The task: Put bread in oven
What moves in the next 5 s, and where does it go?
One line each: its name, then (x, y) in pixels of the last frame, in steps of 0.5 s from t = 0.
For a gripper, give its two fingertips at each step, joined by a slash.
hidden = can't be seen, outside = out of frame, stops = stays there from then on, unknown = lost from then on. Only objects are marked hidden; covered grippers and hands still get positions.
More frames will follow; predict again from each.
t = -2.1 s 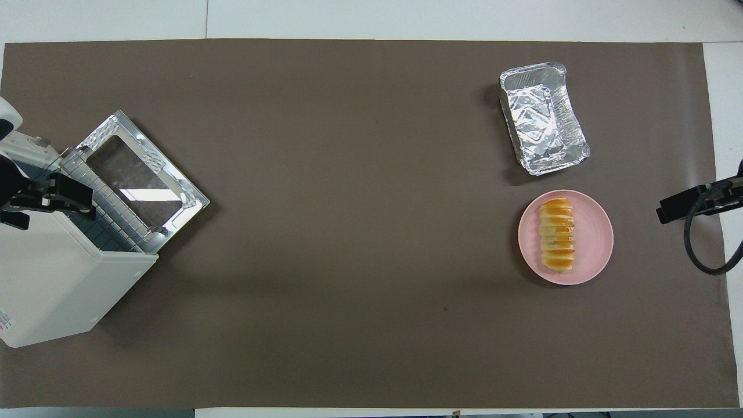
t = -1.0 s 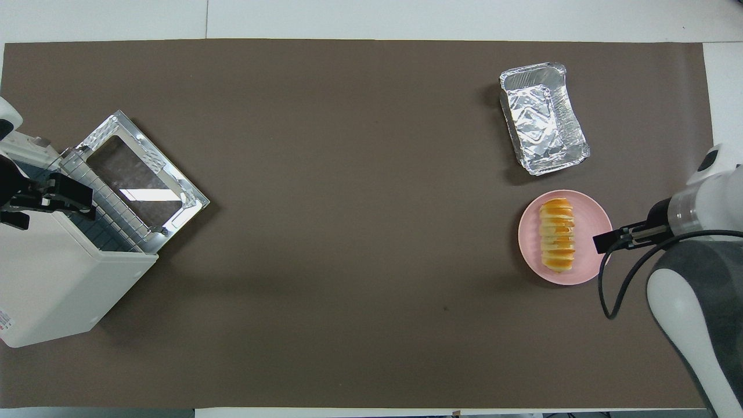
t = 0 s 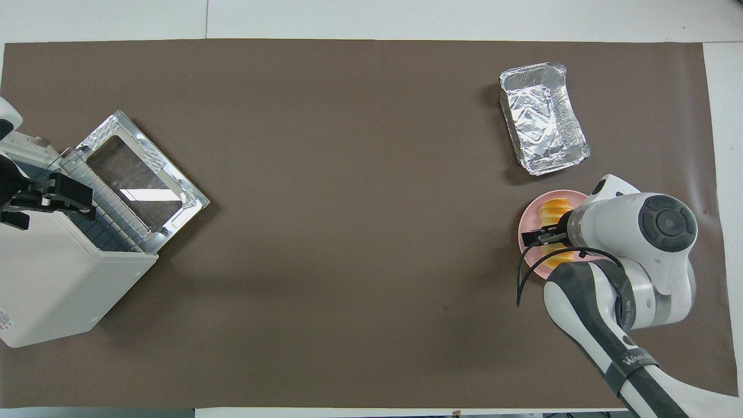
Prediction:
golden ridged bread roll: (557, 235) (557, 235) (557, 234) (558, 229) (576, 194) (572, 138) (545, 120) (540, 118) (530, 120) stops
robot's right gripper: (571, 226)/(530, 235) (578, 226)/(537, 235) (567, 227)/(543, 232) (558, 228)/(552, 229) (583, 186)/(579, 187) (578, 129)/(573, 131) (547, 114)/(543, 115) (545, 111)/(538, 113) (582, 109)/(546, 120) (597, 94)/(557, 110) (587, 100)/(555, 116)

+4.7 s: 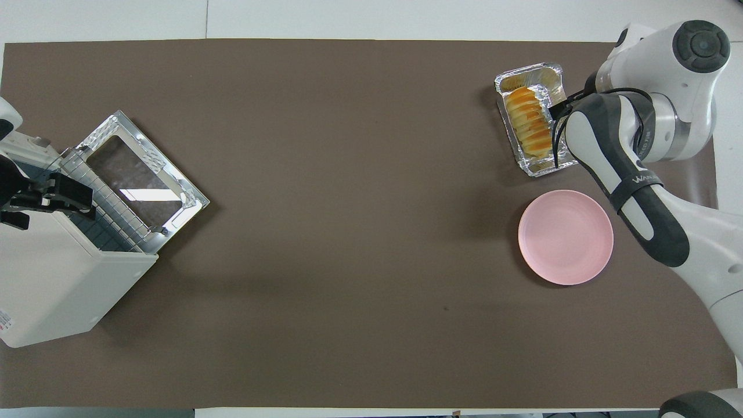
golden ridged bread roll: (528, 121) (528, 121) (532, 121) (514, 128) (428, 152) (378, 176) (350, 196) stops
aluminium foil tray: (539, 120) (539, 120) (543, 120) (522, 127) (430, 151) (379, 175) (351, 196) (353, 202) stops
robot's left gripper: (87, 213)/(24, 222) (87, 213)/(24, 222) (87, 213)/(24, 222) (87, 213)/(24, 222) (87, 213)/(24, 222) (87, 213)/(24, 222) (87, 213)/(24, 222) (87, 213)/(24, 222) (101, 203)/(38, 210) (239, 177)/(182, 184) (373, 185)/(329, 191)
robot's right gripper: (594, 93)/(556, 111) (580, 104)/(559, 115) (568, 111)/(567, 111) (558, 112)/(557, 112) (465, 138)/(464, 139) (395, 173)/(394, 173) (382, 195)/(382, 195) (401, 200)/(374, 197) (515, 151)/(467, 149) (625, 160)/(576, 166) (695, 182)/(638, 195)

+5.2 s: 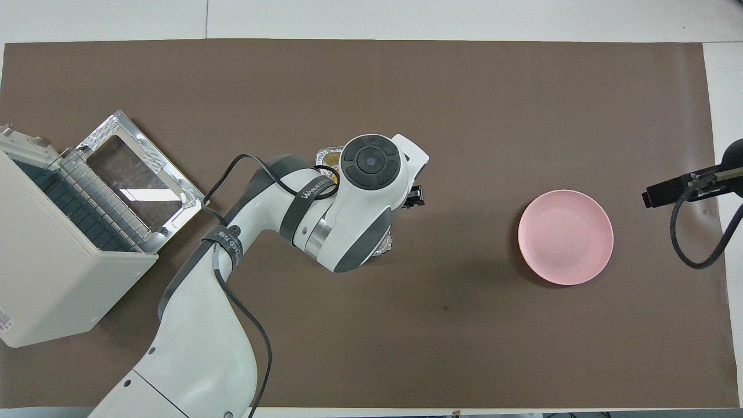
golden ridged bread roll: (351, 200) (351, 200) (328, 190) (262, 165) (170, 154) (107, 181) (81, 199) (77, 211) stops
aluminium foil tray: (353, 202) (353, 202) (330, 192) (262, 169) (169, 158) (107, 183) (83, 201) stops
robot's left gripper: (405, 201)/(363, 206) (394, 206)/(377, 209) (375, 210)/(375, 210) (274, 149)/(274, 150) (149, 133)/(148, 134) (108, 154)/(107, 155) (95, 177)/(95, 178) (101, 195)/(100, 196) (110, 179)/(85, 194) (80, 157)/(21, 176) (46, 187)/outside
robot's right gripper: (707, 186)/(649, 199) (718, 200)/(659, 213) (730, 198)/(669, 212) stops

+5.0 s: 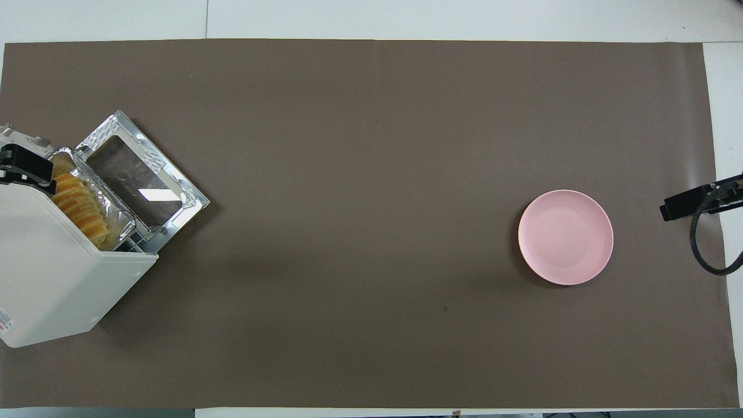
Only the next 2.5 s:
robot's left gripper: (48, 187)/outside (55, 188)/outside (41, 208)/outside (56, 210)/outside (55, 210)/outside (90, 204)/(27, 200)

